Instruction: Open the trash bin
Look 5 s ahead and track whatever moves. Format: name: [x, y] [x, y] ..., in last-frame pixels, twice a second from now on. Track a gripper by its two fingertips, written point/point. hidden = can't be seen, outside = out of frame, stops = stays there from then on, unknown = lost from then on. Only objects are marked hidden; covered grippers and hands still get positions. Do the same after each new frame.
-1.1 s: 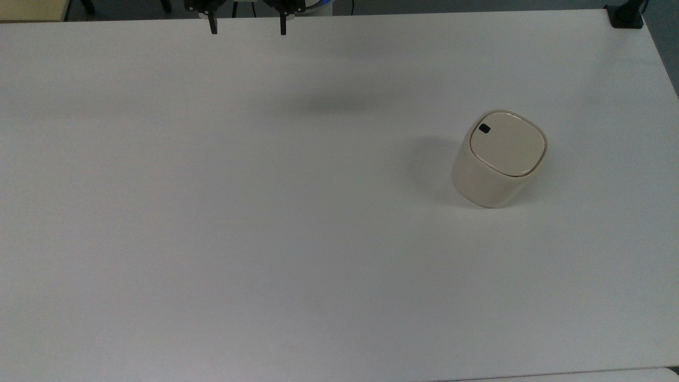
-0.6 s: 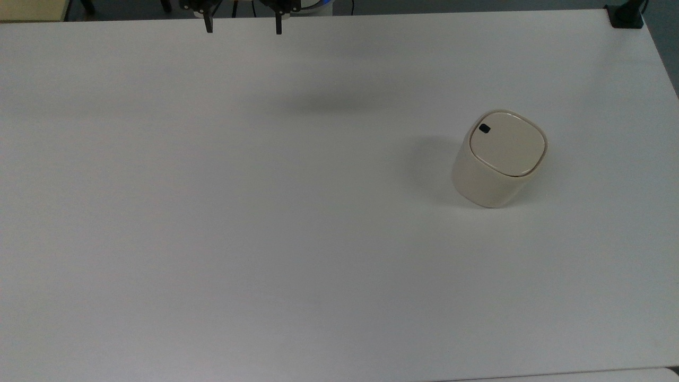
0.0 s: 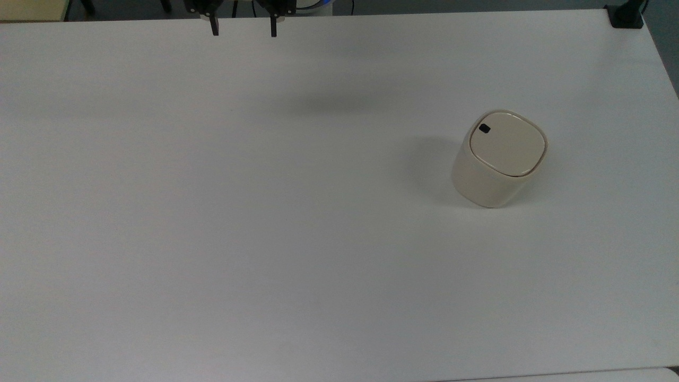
gripper: [218, 30]/[272, 32] [244, 36]/[247, 36] [245, 36]/[246, 36] [270, 62]/[271, 62] [390, 89]/[390, 89] [466, 99]/[466, 99] [502, 126]/[502, 126] [494, 138]/[495, 138] [500, 133]/[500, 133] [413, 76]/[415, 76] [301, 33]/[303, 33]

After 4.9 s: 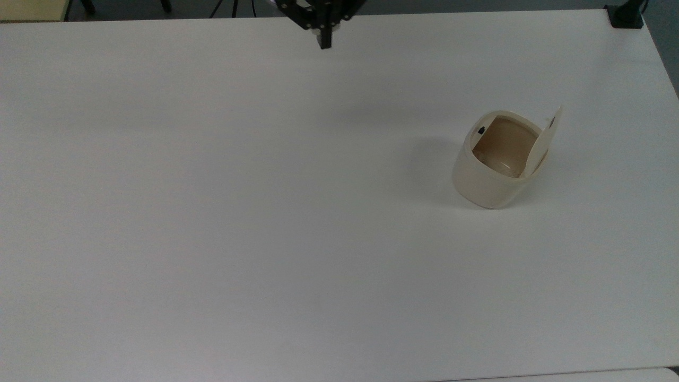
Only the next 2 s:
gripper: [322, 43]/[324, 43] [277, 27]/[284, 26] [247, 24]/[300, 20] [230, 20]/[291, 17] unknown

